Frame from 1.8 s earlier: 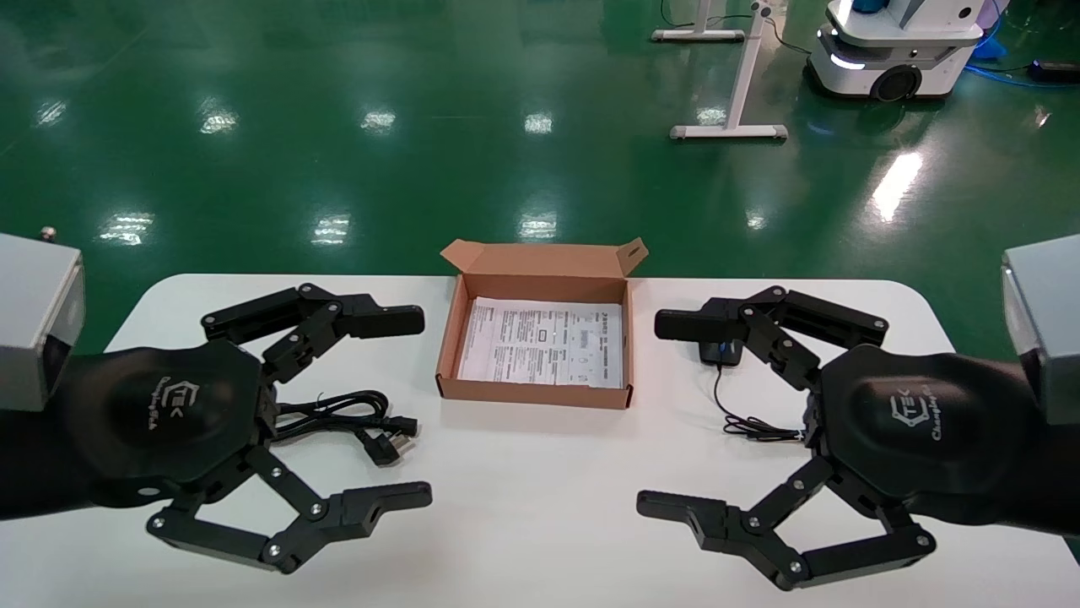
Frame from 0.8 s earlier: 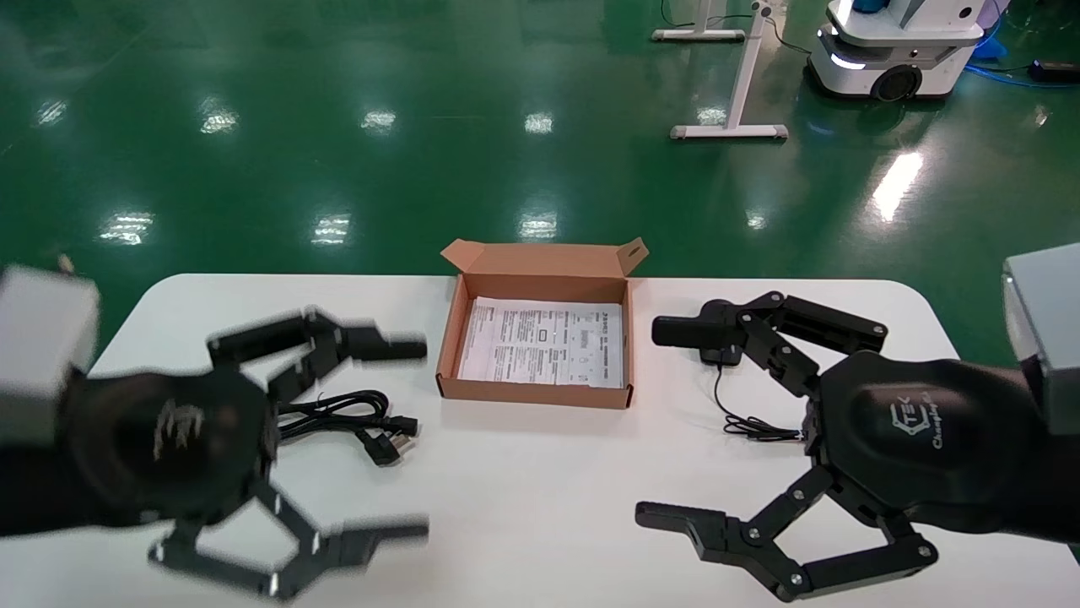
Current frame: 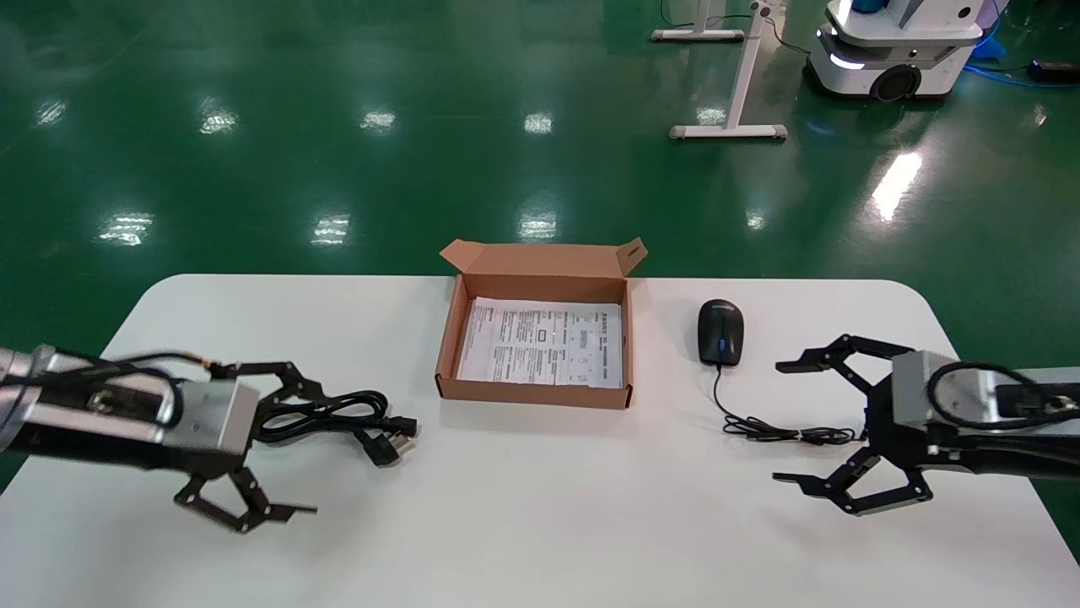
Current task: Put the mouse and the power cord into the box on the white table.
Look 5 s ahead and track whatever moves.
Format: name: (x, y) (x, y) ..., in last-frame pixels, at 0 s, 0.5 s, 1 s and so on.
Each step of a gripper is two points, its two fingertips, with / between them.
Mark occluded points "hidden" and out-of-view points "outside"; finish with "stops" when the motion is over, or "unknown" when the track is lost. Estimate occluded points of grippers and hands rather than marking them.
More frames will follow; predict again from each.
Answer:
black wired mouse: (721, 333) (721, 333) (721, 333) (719, 332) (718, 332) (717, 331) (698, 315) (631, 306) (541, 313) stops
black bundled power cord: (337, 424) (337, 424) (337, 424) (339, 426) (340, 428) (341, 431) (362, 224) (378, 104) (370, 128) (386, 182) (474, 253)
robot's left gripper: (319, 478)/(337, 395) (317, 449)/(331, 378) (303, 458)/(314, 391) (303, 457)/(313, 394) (310, 448)/(318, 402) (316, 433)/(319, 415) (333, 296)/(333, 288) (365, 99)/(363, 90) (345, 141)/(342, 133) (332, 179)/(330, 171) (418, 231)/(417, 223)
robot's right gripper: (785, 467)/(786, 382) (826, 464)/(816, 391) (820, 462)/(810, 393) (816, 462)/(808, 396) (810, 452)/(804, 405) (805, 436)/(803, 417) (798, 311)/(798, 304) (687, 227)/(687, 220) (590, 310)/(589, 304) (569, 314)/(568, 308) (646, 261)/(645, 246)

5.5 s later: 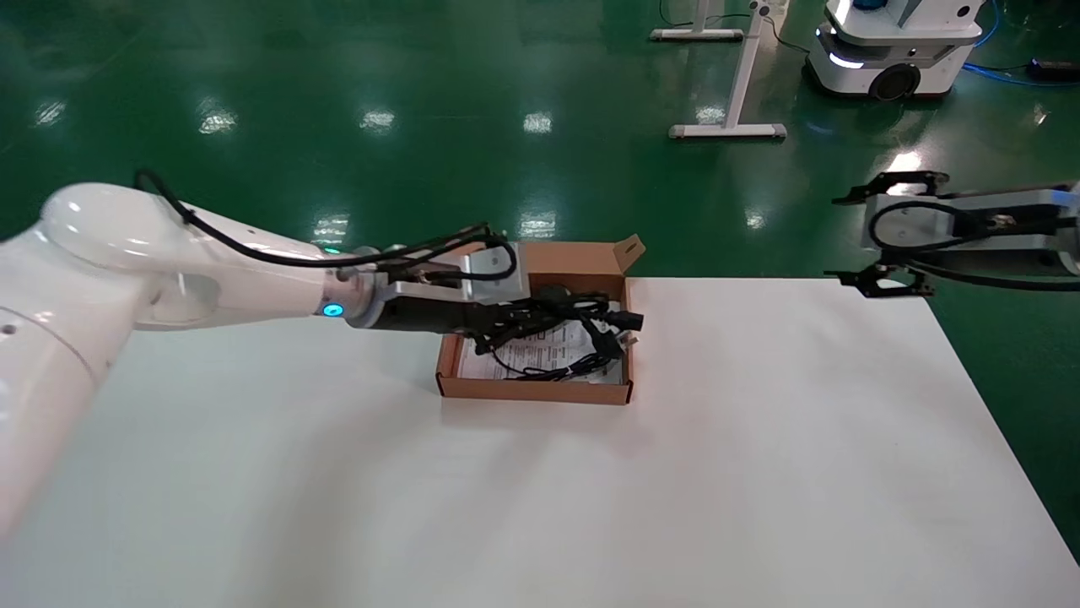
black bundled power cord: (562, 324) (555, 335) (549, 345) stops
robot's left gripper: (527, 305)/(527, 298) (535, 330)/(534, 322) (542, 324)/(537, 301) (523, 324)/(506, 272) (477, 353)/(456, 268) (413, 456)/(409, 325) (397, 494)/(400, 348) (402, 480)/(403, 340) stops
robot's right gripper: (819, 263)/(823, 220) (833, 298)/(842, 232) (774, 291)/(795, 218) (727, 295)/(755, 218) (693, 337)/(719, 246) (672, 462)/(682, 331) (670, 501)/(675, 356) (673, 488)/(680, 347) stops

